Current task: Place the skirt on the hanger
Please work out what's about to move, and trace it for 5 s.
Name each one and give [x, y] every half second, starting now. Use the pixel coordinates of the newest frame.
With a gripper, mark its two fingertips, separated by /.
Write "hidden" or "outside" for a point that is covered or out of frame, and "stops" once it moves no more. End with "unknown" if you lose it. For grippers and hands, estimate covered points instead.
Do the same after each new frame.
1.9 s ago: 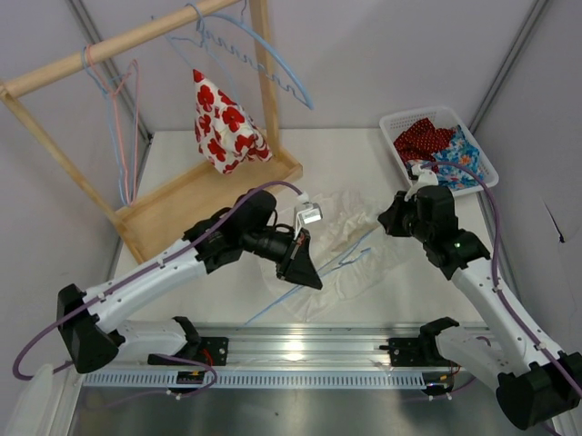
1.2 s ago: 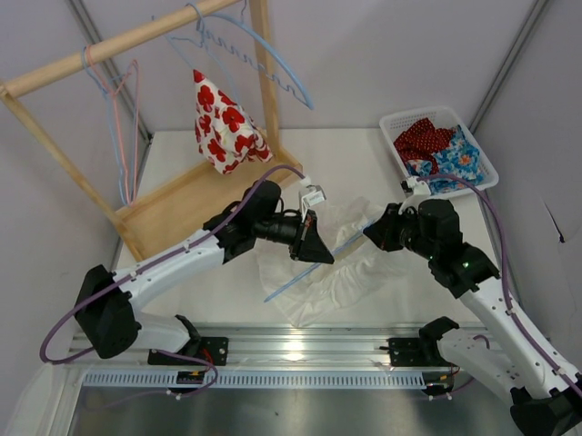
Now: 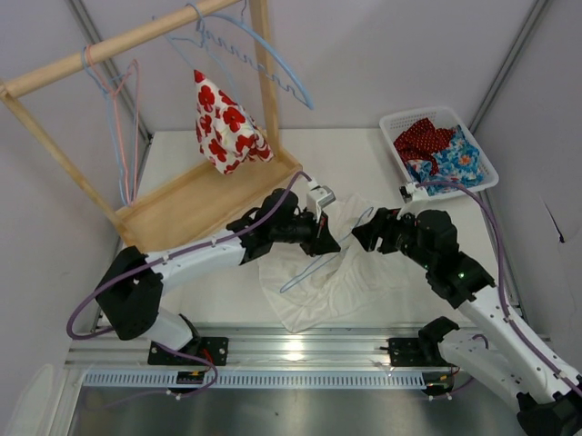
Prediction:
white skirt: [326, 260] [326, 259] [326, 257] [328, 252] [329, 248] [329, 247] [329, 246] [329, 244] [325, 240] [315, 245] [297, 254]
light blue wire hanger: [327, 253] [330, 255] [340, 258] [350, 254] [350, 246] [353, 243] [354, 240] [352, 231] [348, 211] [346, 210] [327, 214]
robot's left gripper: [340, 249]/[340, 249] [341, 250]/[341, 250] [325, 238]/[337, 247] [287, 252]/[301, 258] [310, 266]/[322, 271] [318, 260]/[333, 265] [319, 265]/[324, 267] [320, 253]/[320, 253] [311, 256]/[311, 256] [309, 256]/[309, 256] [301, 246]/[301, 246]
robot's right gripper: [353, 229]/[371, 227] [346, 220]/[356, 218] [359, 212]/[360, 212] [362, 211]/[363, 211] [368, 201]/[369, 201] [370, 200]/[371, 200] [373, 198]/[374, 198] [374, 191]/[375, 191] [373, 168]/[374, 168] [373, 159]/[374, 159] [348, 156]/[350, 156]

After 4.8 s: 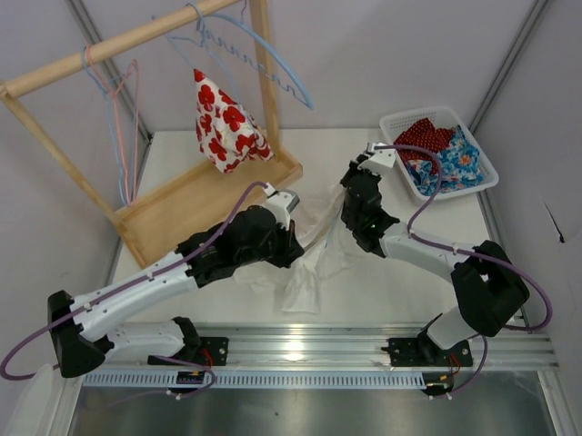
white skirt: [306, 250] [288, 260] [291, 244] [287, 246] [291, 245] [298, 239] [303, 231] [307, 220] [318, 221] [315, 230] [318, 232]
light blue wire hanger: [338, 211] [314, 218] [312, 202] [312, 208] [314, 205] [317, 197] [322, 189] [329, 178] [334, 185] [336, 193] [336, 194]
robot's left gripper: [303, 252]/[303, 252] [296, 251]/[296, 251] [283, 246]/[283, 246] [267, 235]/[267, 235] [278, 232]/[278, 232] [276, 222]/[276, 222] [289, 212]/[289, 212] [281, 202]/[281, 202] [272, 178]/[272, 178] [293, 189]/[293, 189] [283, 198]/[316, 209]
robot's right gripper: [360, 158]/[361, 158] [330, 155]/[331, 155] [346, 130]/[347, 130] [340, 148]/[341, 148] [338, 150]/[339, 150] [354, 124]/[355, 124] [342, 128]/[343, 128] [337, 125]/[338, 124] [340, 153]/[341, 152] [341, 163]/[343, 163] [348, 158]/[349, 158]

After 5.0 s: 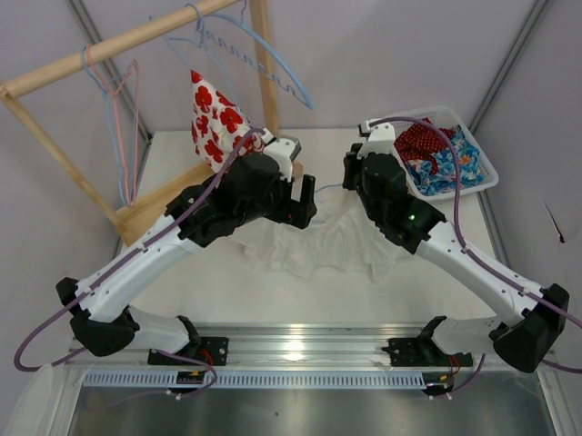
white skirt: [318, 232] [315, 241] [314, 245] [311, 246] [309, 244] [303, 238] [302, 228] [297, 229] [267, 259] [224, 278] [202, 260]
light blue wire hanger: [336, 194] [333, 201] [332, 203] [330, 203] [327, 199] [323, 190] [318, 187] [307, 193] [272, 221] [223, 232] [189, 206]
robot's left gripper: [281, 197]/[314, 209] [275, 176]/[301, 204] [319, 193]/[329, 207] [331, 201]/[334, 205] [327, 206]/[327, 206] [322, 198]/[322, 198] [319, 197]/[319, 197] [310, 202]/[310, 202] [286, 222]/[286, 222] [218, 247]/[218, 247] [192, 218]/[192, 218]
robot's right gripper: [348, 158]/[349, 158] [346, 156]/[347, 156] [338, 162]/[339, 162] [338, 163]/[339, 163] [335, 163]/[349, 160] [345, 173]/[368, 168] [352, 174]/[352, 173] [375, 165]/[381, 165] [396, 163]/[424, 168] [366, 200]/[393, 201] [355, 207]/[381, 208]

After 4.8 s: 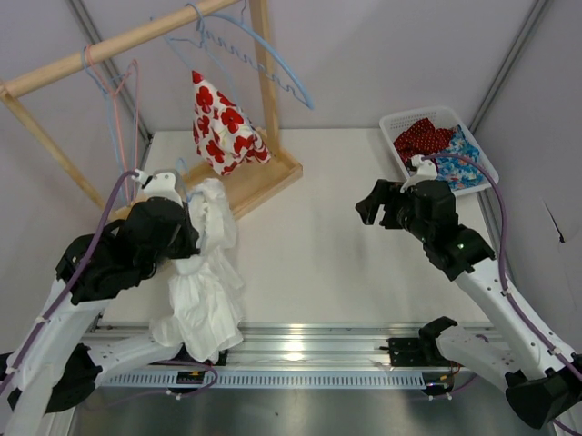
white skirt: [200, 273] [208, 231] [192, 185] [186, 153] [194, 144] [192, 139] [183, 133] [185, 133] [191, 137] [190, 136] [189, 129]
light blue wire hanger: [191, 223] [186, 168] [170, 119] [164, 94] [170, 93] [167, 90] [158, 83] [162, 82] [169, 81] [171, 77] [170, 74]
robot's left gripper: [197, 233]/[197, 233] [184, 181]/[184, 181] [160, 128]/[160, 128] [165, 105]/[165, 105] [180, 92]/[180, 92] [175, 82]/[175, 82] [159, 74]/[159, 74] [167, 82]/[167, 82] [156, 86]/[190, 78] [148, 138]/[190, 143] [204, 238]/[232, 250]
robot's right gripper: [358, 204]/[385, 206] [354, 217]/[379, 217] [361, 220]/[386, 222] [357, 219]/[382, 222] [348, 221]/[374, 224] [342, 223]/[369, 225] [341, 223]/[368, 225] [339, 224]/[366, 226] [335, 217]/[366, 218] [349, 187]/[382, 187] [368, 232]/[398, 234]

